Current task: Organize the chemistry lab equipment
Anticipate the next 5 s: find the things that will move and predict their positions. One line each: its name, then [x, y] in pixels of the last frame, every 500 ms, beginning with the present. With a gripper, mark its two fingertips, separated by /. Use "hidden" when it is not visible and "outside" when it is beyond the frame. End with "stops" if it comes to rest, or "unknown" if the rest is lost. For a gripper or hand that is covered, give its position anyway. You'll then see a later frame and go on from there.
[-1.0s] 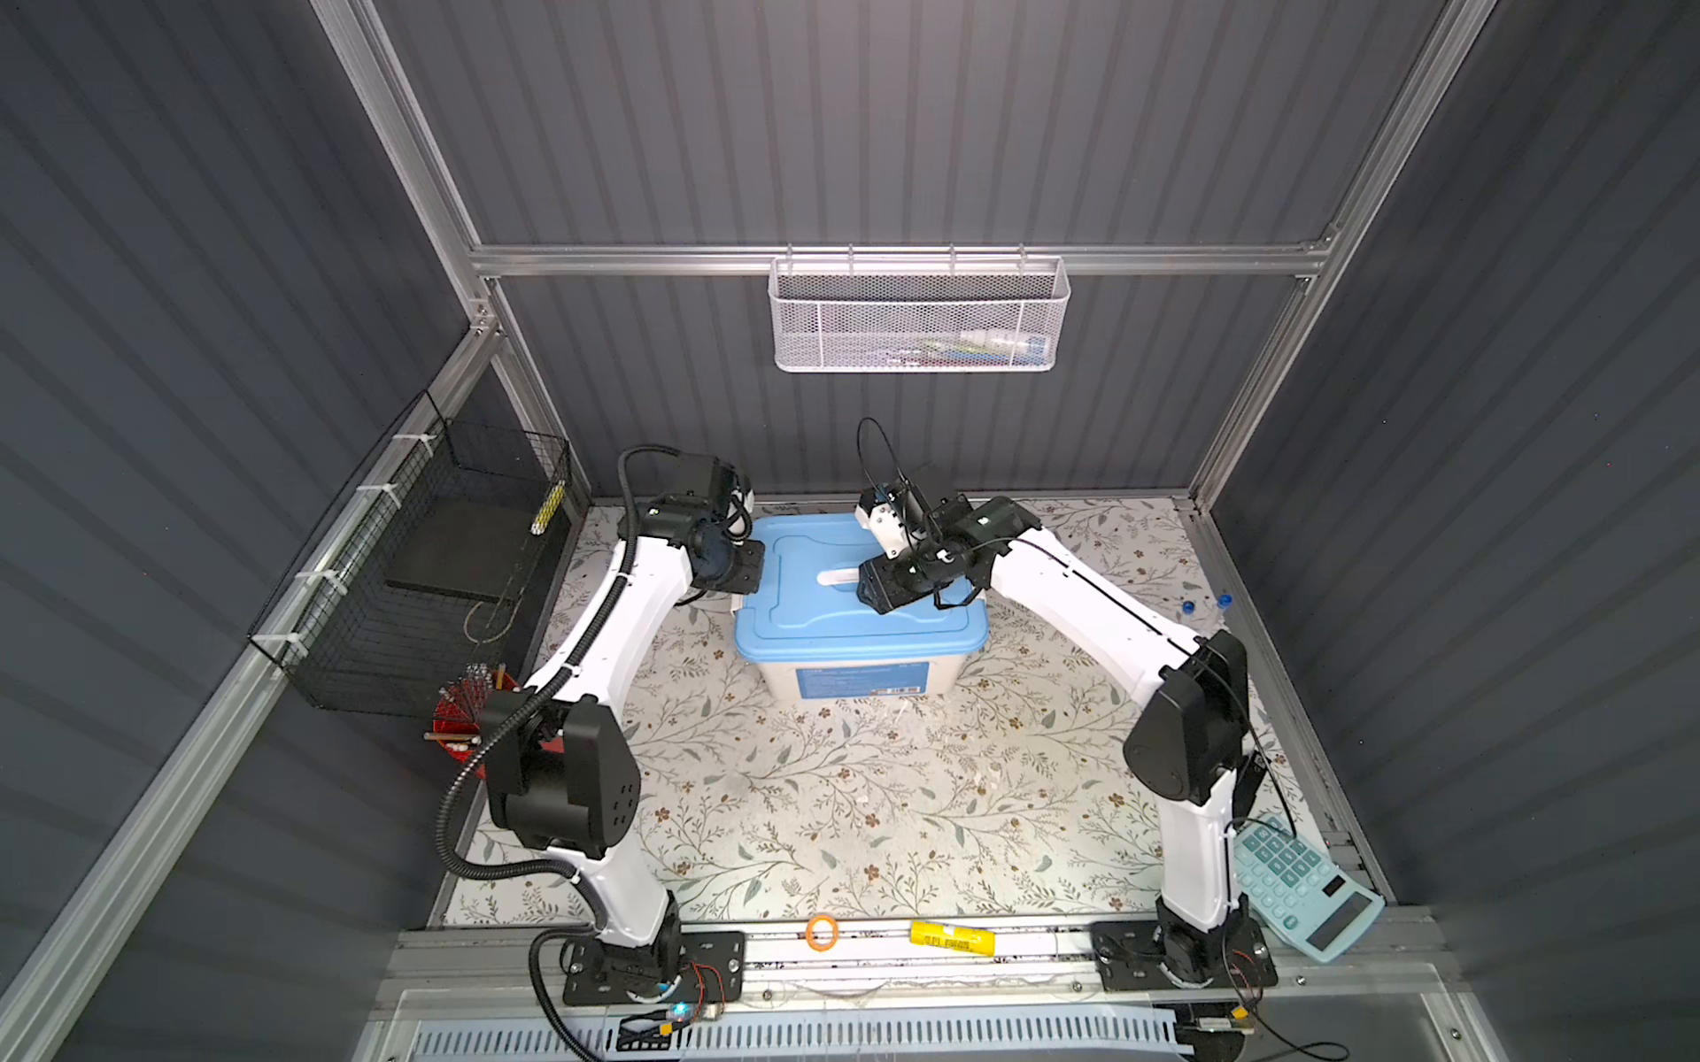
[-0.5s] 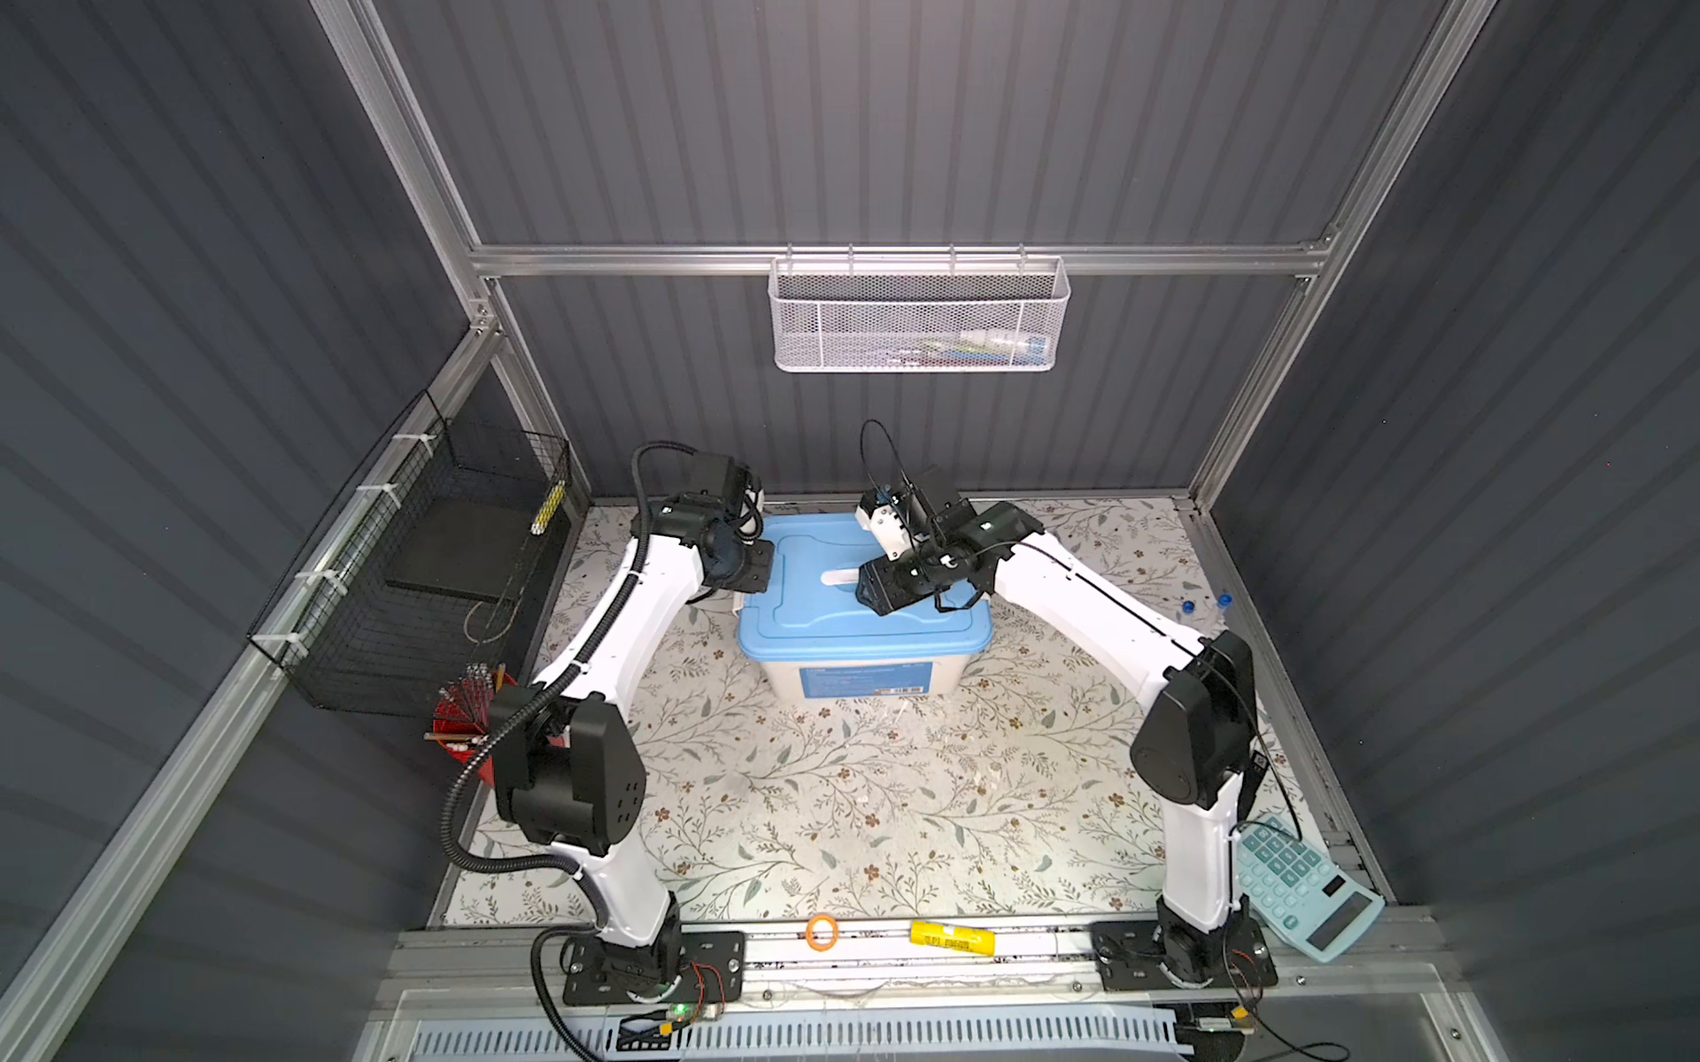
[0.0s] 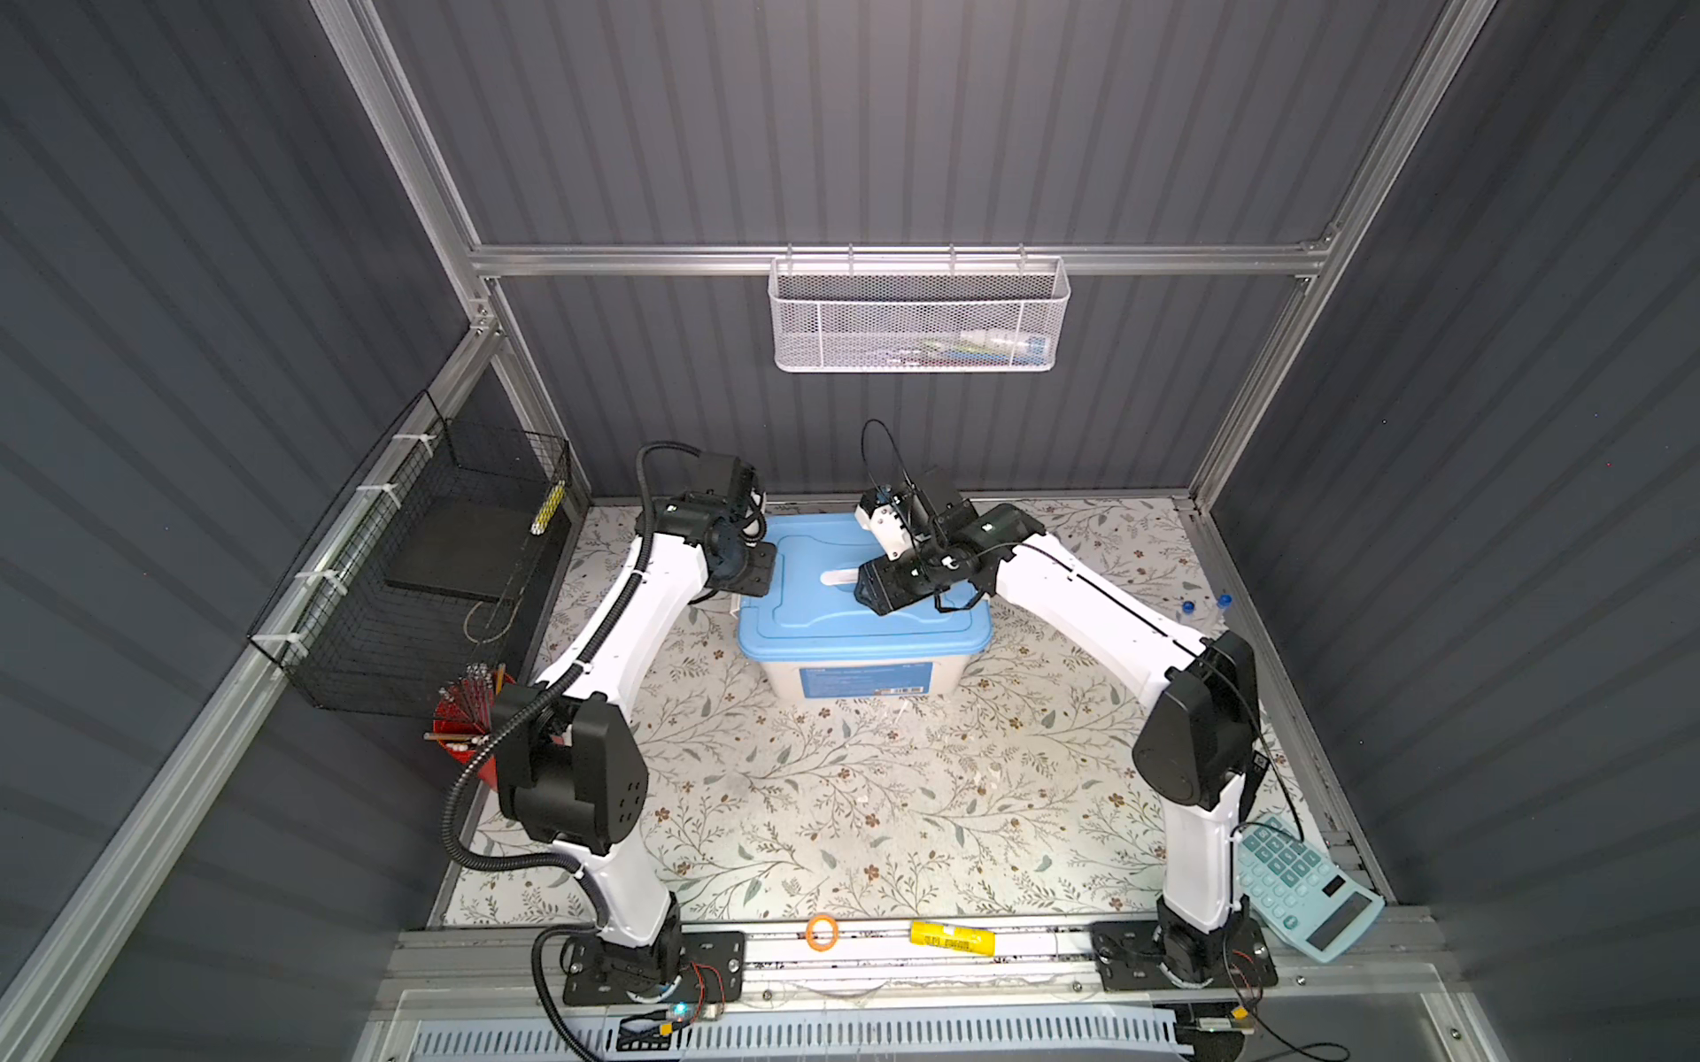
robot's left gripper: [738, 574]/[763, 579] [702, 588]/[744, 586] [730, 584]/[768, 581] [730, 589]/[771, 586] [741, 586]/[765, 584] [739, 583]/[759, 582] [742, 575]/[758, 576] [734, 574]/[768, 577] [685, 531]/[754, 537] [646, 590]/[719, 588] [617, 639]/[689, 624]
robot's right gripper: [856, 598]/[886, 586] [856, 598]/[886, 585] [856, 598]/[886, 585] [856, 598]/[886, 585] [856, 598]/[886, 585] [855, 598]/[885, 586] [851, 597]/[881, 586] [850, 597]/[880, 586] [852, 591]/[901, 572] [962, 534]/[1029, 519] [1013, 615]/[1076, 599]

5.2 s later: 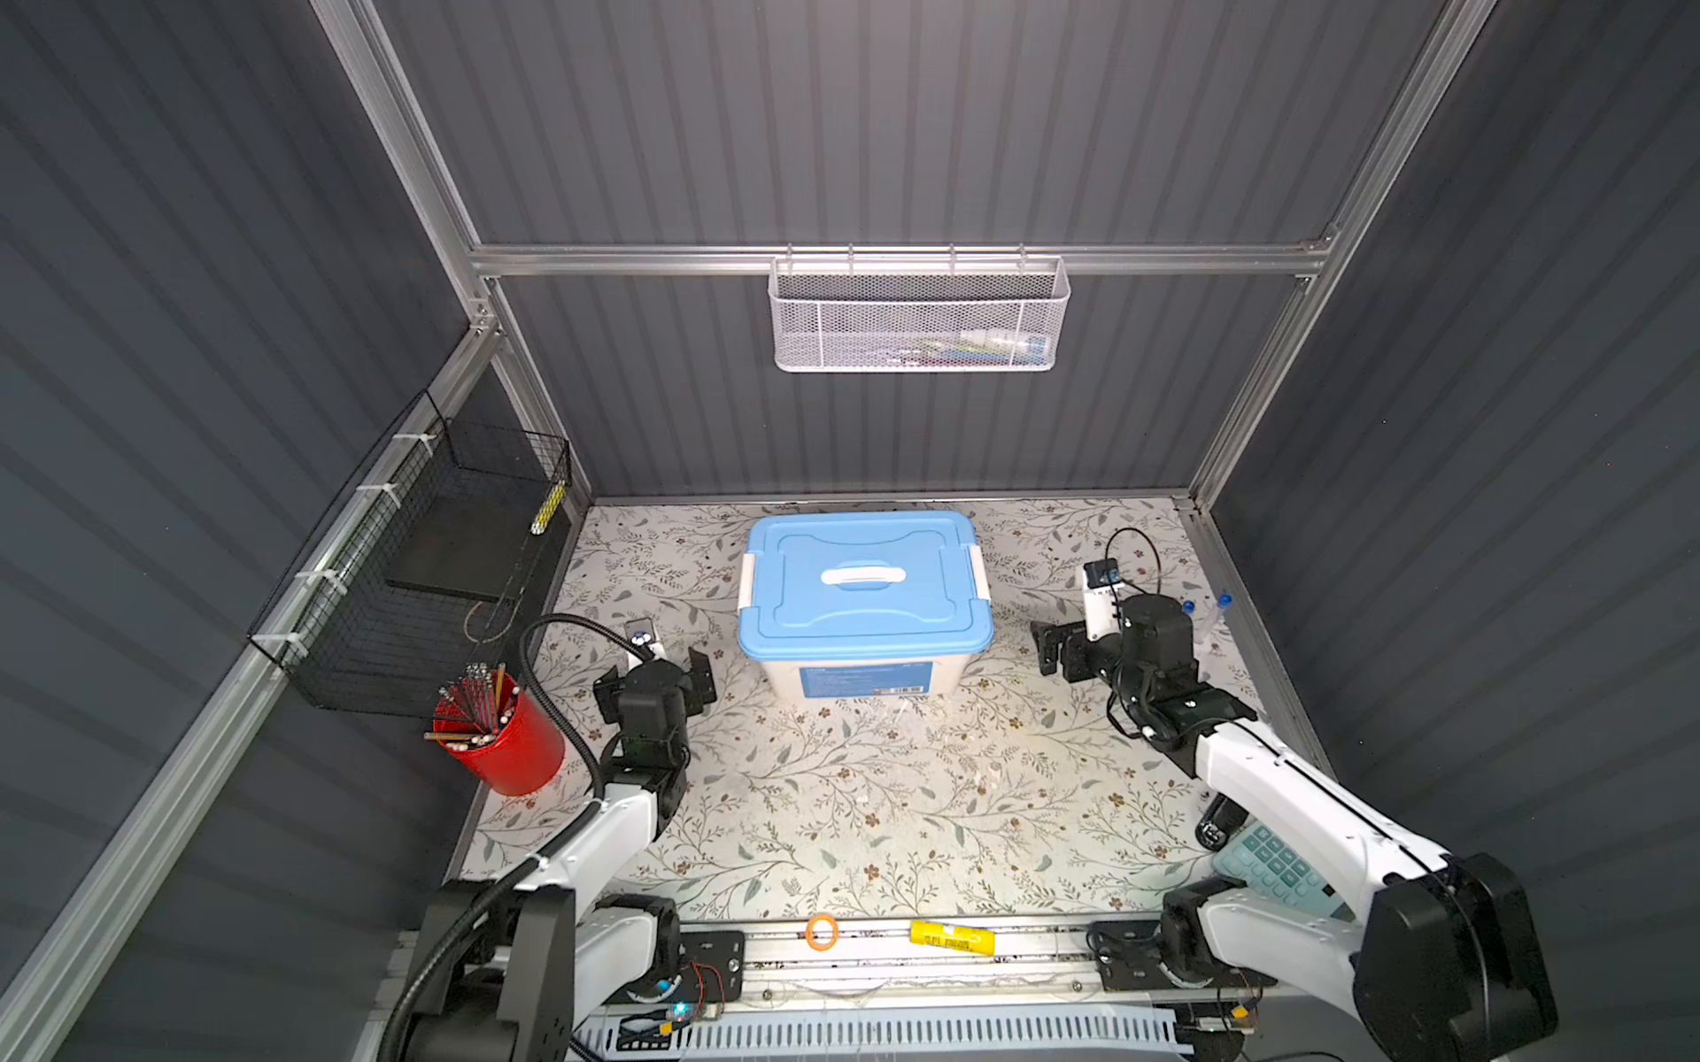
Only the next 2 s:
robot's left gripper: [619, 668]/[688, 651] [639, 669]/[705, 659] [666, 649]/[729, 647] stops
robot's right gripper: [1033, 626]/[1096, 612] [1078, 634]/[1144, 630] [1090, 631]/[1154, 630] stops

